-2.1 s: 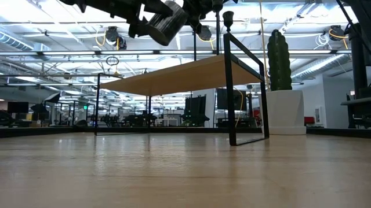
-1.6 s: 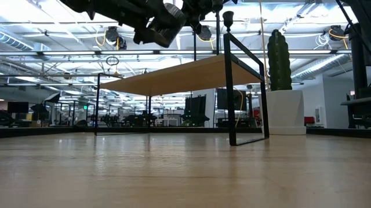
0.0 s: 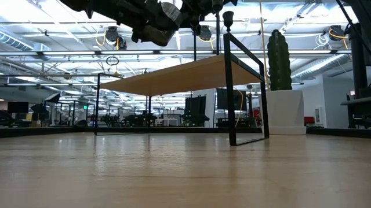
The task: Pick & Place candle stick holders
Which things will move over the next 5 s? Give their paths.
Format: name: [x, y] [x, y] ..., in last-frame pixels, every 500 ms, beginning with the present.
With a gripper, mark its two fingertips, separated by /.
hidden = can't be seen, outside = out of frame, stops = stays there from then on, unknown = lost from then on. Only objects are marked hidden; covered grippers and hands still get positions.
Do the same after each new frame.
striped silver candle holder: [162, 24] [160, 27] [154, 39] [144, 51] [135, 62] [133, 63] [131, 65] stops
robot's left gripper: [168, 40]/[177, 30] [165, 42]/[176, 33] [157, 52]/[170, 45] [144, 63]/[161, 57] [135, 72]/[153, 66] [136, 76]/[154, 72] [139, 78]/[158, 73] [136, 68]/[155, 64] [130, 57]/[149, 54] [121, 29]/[139, 21] [110, 16]/outside
robot's right gripper: [168, 18]/[169, 20] [169, 21]/[170, 24] [172, 17]/[173, 20] [177, 16]/[177, 18] [177, 16]/[177, 18] [176, 14]/[176, 17] [175, 13]/[176, 15] [175, 13]/[175, 15] [174, 12]/[175, 14] [174, 11]/[174, 14] outside

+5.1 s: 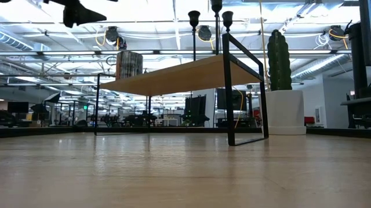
robot's left gripper: [108, 17]/outside [100, 20]/outside [99, 27]/[103, 6] [98, 27]/[103, 7] [98, 28]/[103, 7] [98, 28]/[103, 7] [98, 28]/[103, 7] [98, 28]/[103, 7] [98, 28]/[103, 7] [99, 28]/[102, 5] [101, 20]/outside
robot's right gripper: outside outside outside outside outside outside outside outside outside outside [333, 9]/[333, 9]

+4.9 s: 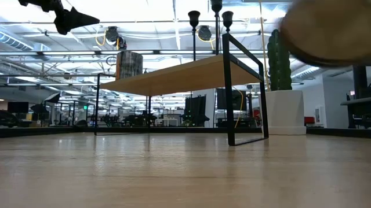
striped silver candle holder: [335, 14] [253, 9] [184, 4] [172, 0] [174, 0] [181, 0] [167, 0] [153, 0] [148, 0] [131, 1] [128, 3]
robot's left gripper: [101, 22]/outside [109, 24]/outside [112, 1]/outside outside [164, 2]/outside outside outside [192, 3]/outside [190, 2]/outside [167, 22]/outside [163, 17]/outside
robot's right gripper: outside outside [203, 6]/[203, 6] [196, 3]/[196, 3] [197, 2]/[197, 2] outside [183, 6]/[183, 6] [173, 5]/[173, 5] [171, 2]/[171, 2] outside outside

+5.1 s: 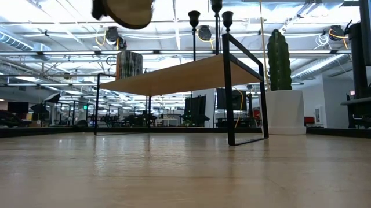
striped silver candle holder: [129, 65] [129, 65] [129, 65] [131, 66] [133, 68] [137, 70] [141, 71] stops
striped silver candle holder: [129, 3] [115, 20] [109, 45] [112, 54] [115, 62] [117, 65] [118, 66] [118, 67] [117, 66] [114, 65] [114, 65]
robot's left gripper: [151, 15]/outside [117, 20]/[139, 10] [107, 46]/[129, 39] [101, 59]/[124, 54] [111, 61]/[133, 58] [113, 67]/[136, 66] [113, 70]/[135, 69] [113, 71]/[136, 70] [111, 68]/[136, 68] [108, 61]/[133, 61] [109, 46]/[134, 47]

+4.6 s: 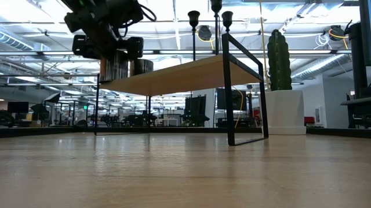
striped silver candle holder: [114, 65] [114, 65] [114, 65] [114, 65] [114, 65] [114, 65] [115, 65] [123, 67] stops
robot's left gripper: [107, 59]/[132, 59] [110, 41]/[135, 43] [114, 18]/[136, 12] [107, 8]/outside [91, 48]/[100, 43] [91, 56]/[102, 53] [96, 66]/[108, 65] [101, 65]/[113, 65] [97, 55]/[107, 50] outside outside

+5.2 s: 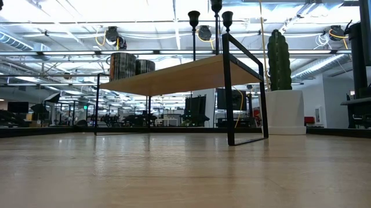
candle holder with picture: hidden hidden hidden hidden hidden hidden [69, 26] [108, 38] [148, 51] [155, 57] [155, 61]
robot's left gripper: outside outside outside outside outside outside [80, 12]/[80, 12] [135, 26]/[135, 26] [146, 43]/[146, 43] [144, 49]/[144, 49] [146, 56]/[146, 56]
robot's right gripper: outside outside outside outside [293, 2]/[292, 4] stops

